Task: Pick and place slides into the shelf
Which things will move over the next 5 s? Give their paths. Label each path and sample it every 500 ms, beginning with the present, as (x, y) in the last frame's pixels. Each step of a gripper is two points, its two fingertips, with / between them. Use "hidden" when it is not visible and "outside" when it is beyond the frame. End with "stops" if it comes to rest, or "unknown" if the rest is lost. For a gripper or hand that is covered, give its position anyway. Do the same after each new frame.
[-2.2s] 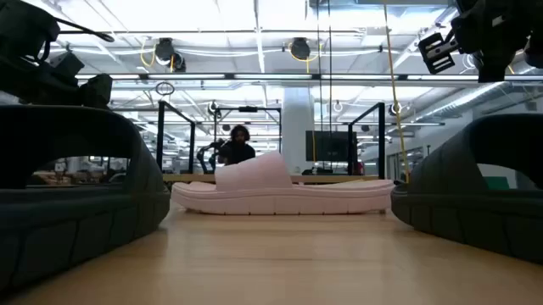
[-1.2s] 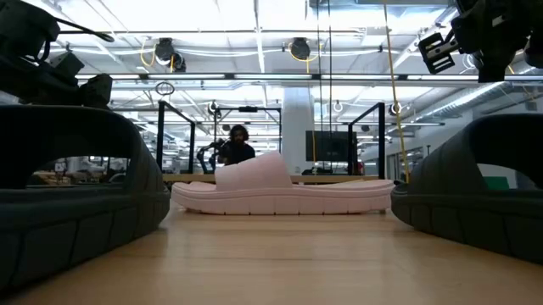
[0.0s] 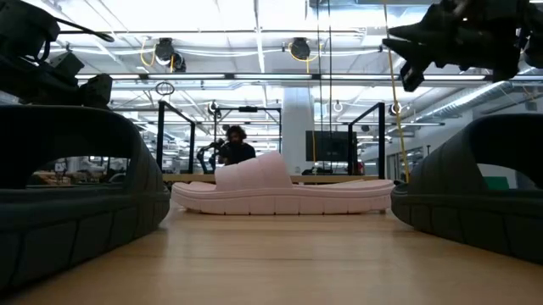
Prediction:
robot's left gripper: (107, 123)/(117, 120) (107, 124)/(117, 120) (107, 123)/(117, 120) (106, 117)/(117, 113) (123, 9)/outside outside outside outside outside outside outside
robot's right gripper: (386, 31)/(382, 39) (377, 45)/(377, 53) (377, 44)/(376, 52) (376, 42)/(375, 50) outside outside outside outside outside outside outside

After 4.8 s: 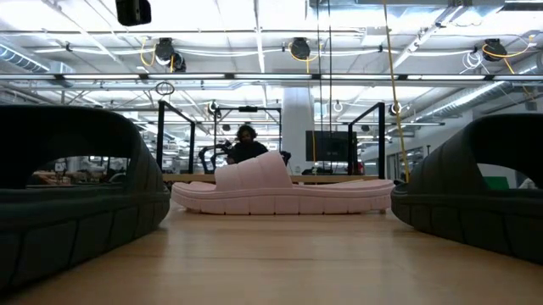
robot's left gripper: outside outside outside (157, 9)/outside (165, 13)/outside (168, 16)/outside (172, 19)/outside (170, 18)/outside (162, 11)/outside stops
robot's right gripper: outside outside outside outside outside (317, 48)/(310, 45) (316, 48)/(307, 46) (292, 129)/(283, 120) (275, 143)/(266, 133) (286, 158)/(277, 148) (282, 161)/(273, 152)

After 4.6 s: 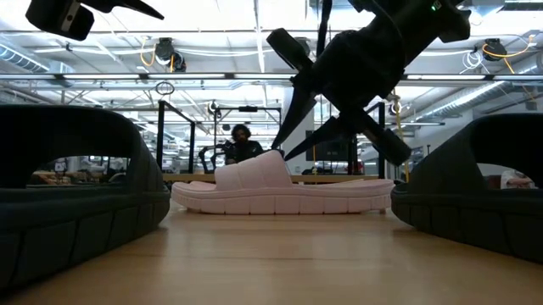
pink slide sandal: (283, 190) (281, 189) (280, 189) (278, 190) (282, 173) (290, 141) (298, 110) (305, 86) (290, 50) (273, 14) (275, 12)
robot's left gripper: (163, 12)/outside (163, 12)/outside (163, 12)/outside (163, 15)/outside (164, 19)/outside (172, 26)/outside (173, 25)/outside (174, 23)/outside (178, 21)/outside (183, 24)/outside outside
robot's right gripper: (286, 158)/(276, 148) (282, 163)/(273, 153) (265, 153)/(257, 144) (263, 181)/(255, 172) (249, 157)/(248, 155) (247, 97)/(247, 97) (276, 77)/(276, 77) (294, 62)/(294, 62) (292, 33)/(292, 33) (286, 5)/(286, 5) outside

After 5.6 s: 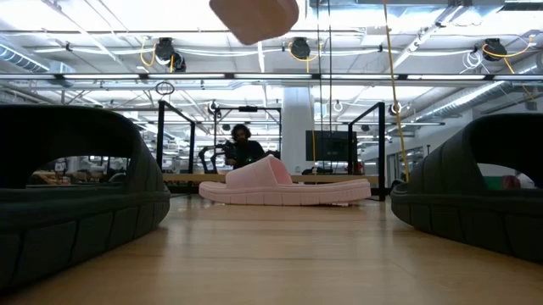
pink slide sandal: (254, 10) (252, 19) (250, 29) (249, 30) (244, 37) (242, 44) stops
robot's left gripper: outside outside outside (209, 19)/(217, 3) (204, 22)/(213, 6) (204, 27)/(214, 12) (196, 30)/(207, 15) (200, 37)/(210, 22) (209, 34)/(215, 25) (216, 22)/(218, 20) (218, 21)/(218, 21)
robot's right gripper: (261, 6)/(262, 6) (248, 16)/(248, 16) (247, 23)/(247, 23) (247, 22)/(247, 22) (240, 29)/(240, 29) (240, 30)/(240, 30) (240, 30)/(240, 30) (238, 26)/(238, 26) stops

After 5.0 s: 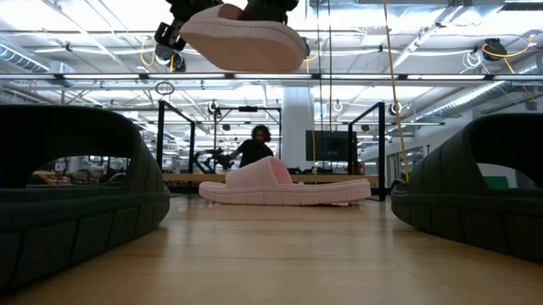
pink slide sandal: (243, 42) (242, 43) (236, 37) (223, 57) (238, 36) (254, 32) (256, 42) (254, 51) (249, 65) (240, 82) (234, 92)
robot's left gripper: (218, 21)/(218, 21) (220, 22)/(220, 22) (217, 17)/(217, 17) (210, 27)/(210, 27) (223, 4)/(223, 4) (239, 3)/(239, 3) (248, 10)/(248, 10) (261, 2)/(261, 2) (238, 45)/(238, 45) (235, 53)/(235, 53) (226, 76)/(226, 76)
robot's right gripper: (239, 26)/(239, 25) (244, 27)/(244, 26) (251, 26)/(251, 25) (273, 27)/(273, 26) (272, 27)/(272, 26) (288, 23)/(288, 22) outside outside outside outside outside

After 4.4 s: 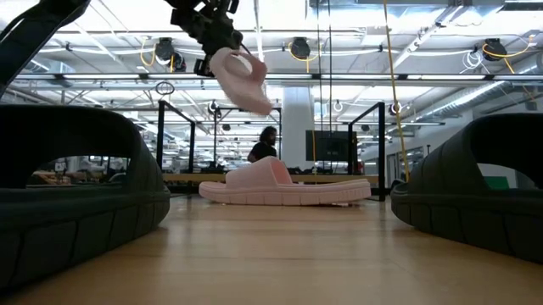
pink slide sandal: (241, 80) (235, 90) (230, 100) (228, 104) (231, 99) (238, 80) (243, 70) (243, 71) (267, 80) (258, 72) (228, 56)
robot's left gripper: (236, 49)/(236, 49) (227, 75)/(227, 75) (225, 76)/(225, 76) (226, 72)/(226, 72) (229, 66)/(229, 66) (232, 55)/(232, 55) (235, 46)/(235, 46) (238, 46)/(238, 46) (227, 48)/(228, 45) (212, 8)/(213, 4) outside
robot's right gripper: outside outside (303, 16)/(304, 16) (261, 40)/(261, 39) (238, 29)/(240, 27) (252, 47)/(253, 41) (258, 56)/(260, 50) (253, 68)/(253, 67) (262, 72)/(262, 72) (263, 72)/(263, 72) (240, 68)/(240, 68)

